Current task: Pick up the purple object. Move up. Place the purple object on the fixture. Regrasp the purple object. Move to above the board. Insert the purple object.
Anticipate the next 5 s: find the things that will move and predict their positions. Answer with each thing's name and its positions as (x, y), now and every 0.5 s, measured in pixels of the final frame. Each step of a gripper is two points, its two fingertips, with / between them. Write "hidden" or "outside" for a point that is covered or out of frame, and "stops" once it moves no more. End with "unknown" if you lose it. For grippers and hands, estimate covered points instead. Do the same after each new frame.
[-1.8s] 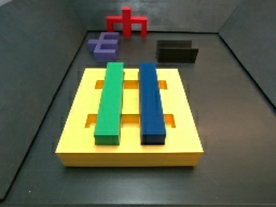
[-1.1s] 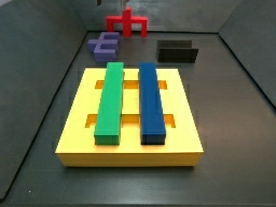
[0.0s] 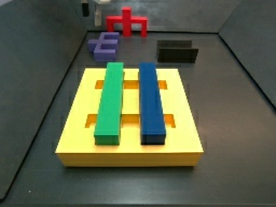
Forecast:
robot gripper: (86, 16)/(98, 26) (90, 24)/(96, 34) (92, 30)/(94, 42) (92, 35)/(92, 47) (93, 36)/(91, 48) (94, 37)/(89, 49) (94, 40)/(89, 51) (93, 43)/(90, 51) stops

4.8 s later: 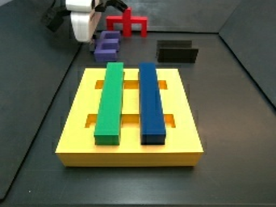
purple three-pronged block: (106, 45) (105, 43) (103, 32) (113, 22) (127, 8) (137, 2) (143, 2) (149, 2) (153, 5) (156, 9) (159, 12)
robot gripper: (94, 46)/(91, 51) (93, 43)/(91, 48) (92, 32)/(89, 37) (99, 21)/(97, 26) (111, 6)/(109, 11) (118, 0)/(118, 4) (122, 0)/(127, 3) (126, 0)/(135, 2) (133, 2)/(145, 4) (140, 4)/(154, 6) (147, 6)/(164, 9)

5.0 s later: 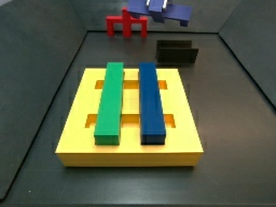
purple three-pronged block: (159, 12) (166, 15) (173, 25) (180, 35) (180, 41) (180, 42) stops
robot gripper: (147, 6)/(164, 9) (159, 10)/(175, 12) (169, 21)/(185, 22) (177, 31)/(191, 31) (178, 38)/(191, 37) (178, 41)/(191, 41) (176, 37)/(197, 37) (174, 34)/(202, 33) (175, 33)/(205, 32) (173, 34)/(202, 32) (171, 33)/(201, 32)

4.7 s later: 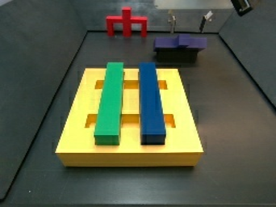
robot gripper: (172, 34)/(201, 32) (171, 33)/(201, 31) (169, 32)/(200, 31) (169, 34)/(200, 33) (169, 43)/(199, 42) (169, 47)/(198, 45) (170, 44)/(196, 44) (175, 43)/(190, 43) (177, 42)/(189, 42) (176, 43)/(189, 43) (176, 39)/(189, 39)

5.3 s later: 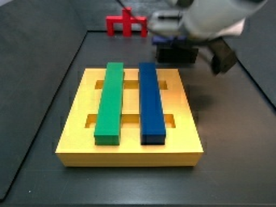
purple three-pronged block: (179, 37) hidden hidden hidden hidden (132, 1) (131, 36) (131, 61) (130, 79) (129, 91) (128, 100)
robot gripper: (175, 36)/(188, 36) outside outside outside outside outside (115, 41)/(148, 40) (116, 54)/(147, 52) (116, 74)/(145, 72) (115, 88)/(142, 85) (115, 99)/(141, 96)

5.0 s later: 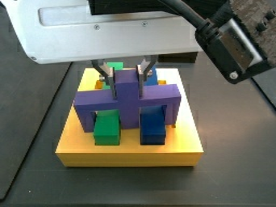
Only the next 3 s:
purple three-pronged block: (128, 100) (131, 101) (130, 101) (129, 100) (130, 102) (129, 104) (128, 106)

